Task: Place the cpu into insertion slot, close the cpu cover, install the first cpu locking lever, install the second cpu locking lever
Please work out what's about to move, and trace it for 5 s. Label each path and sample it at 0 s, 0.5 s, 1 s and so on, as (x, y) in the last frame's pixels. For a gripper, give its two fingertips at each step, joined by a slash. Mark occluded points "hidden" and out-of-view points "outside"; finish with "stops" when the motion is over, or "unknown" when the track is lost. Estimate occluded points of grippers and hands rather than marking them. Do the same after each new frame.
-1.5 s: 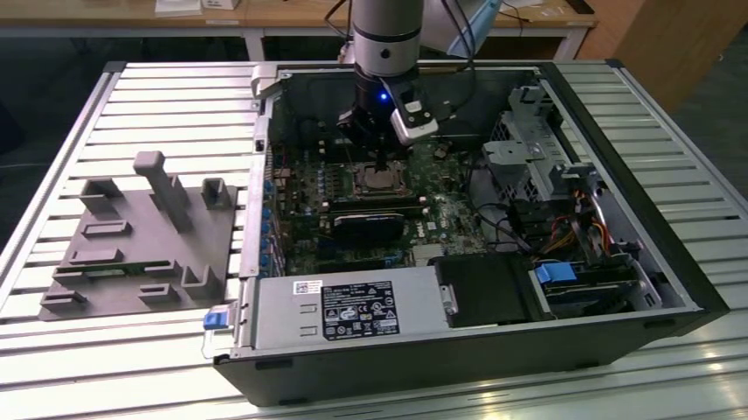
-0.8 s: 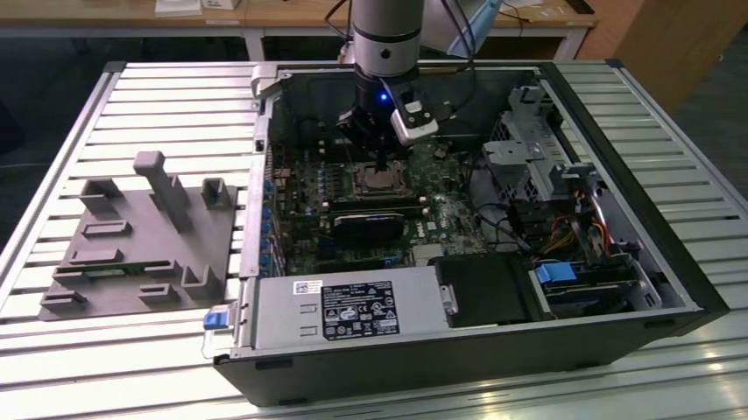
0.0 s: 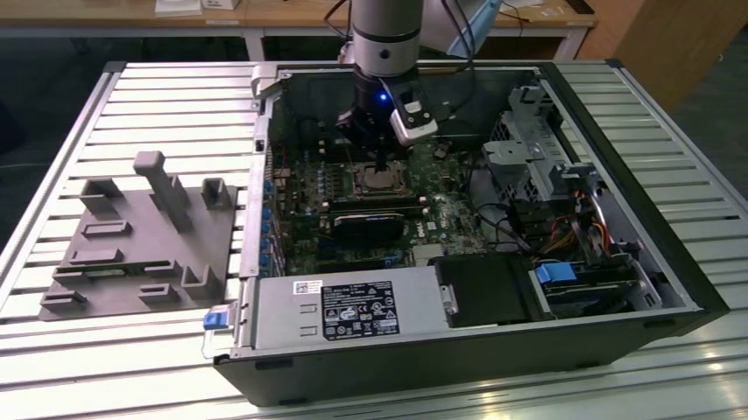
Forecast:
gripper: (382, 171)/(382, 171) (376, 171)/(376, 171) (374, 171)/(373, 171) (374, 168)/(374, 168) (374, 162)/(374, 162) (374, 158)/(374, 158) (373, 157)/(373, 157) (364, 158)/(364, 158) (355, 158)/(355, 158) (347, 158)/(347, 158) (342, 157)/(342, 157)

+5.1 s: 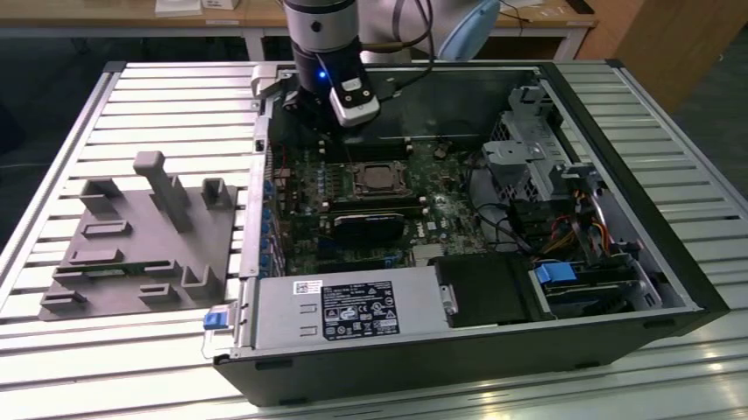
metal cpu locking lever: (348, 152) (348, 152) (348, 152) (348, 152) (348, 152) (348, 152) (349, 151) (351, 150) (363, 152) (373, 154) (373, 154)
gripper: (341, 156)/(341, 156) (338, 150)/(338, 150) (337, 145)/(337, 145) (335, 145)/(335, 145) (335, 146)/(335, 146) (335, 144)/(335, 144) (336, 143)/(336, 143) (343, 143)/(343, 143) (355, 143)/(354, 143) (368, 142)/(367, 142) (378, 142)/(378, 142)

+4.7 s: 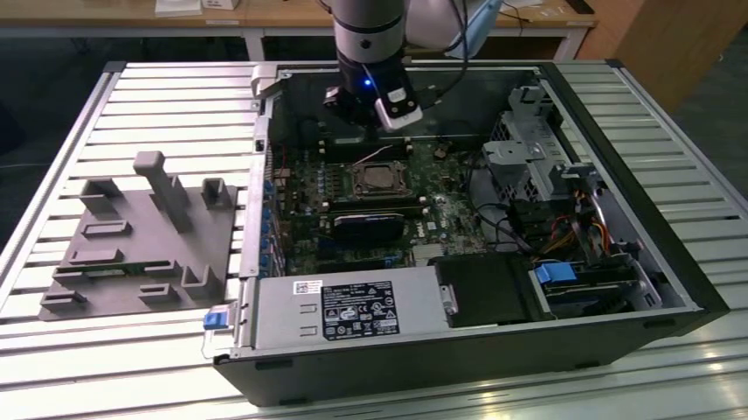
gripper: (372, 142)/(372, 142) (380, 142)/(380, 142) (380, 142)/(380, 142) (382, 144)/(382, 144) (383, 147)/(383, 147) stops

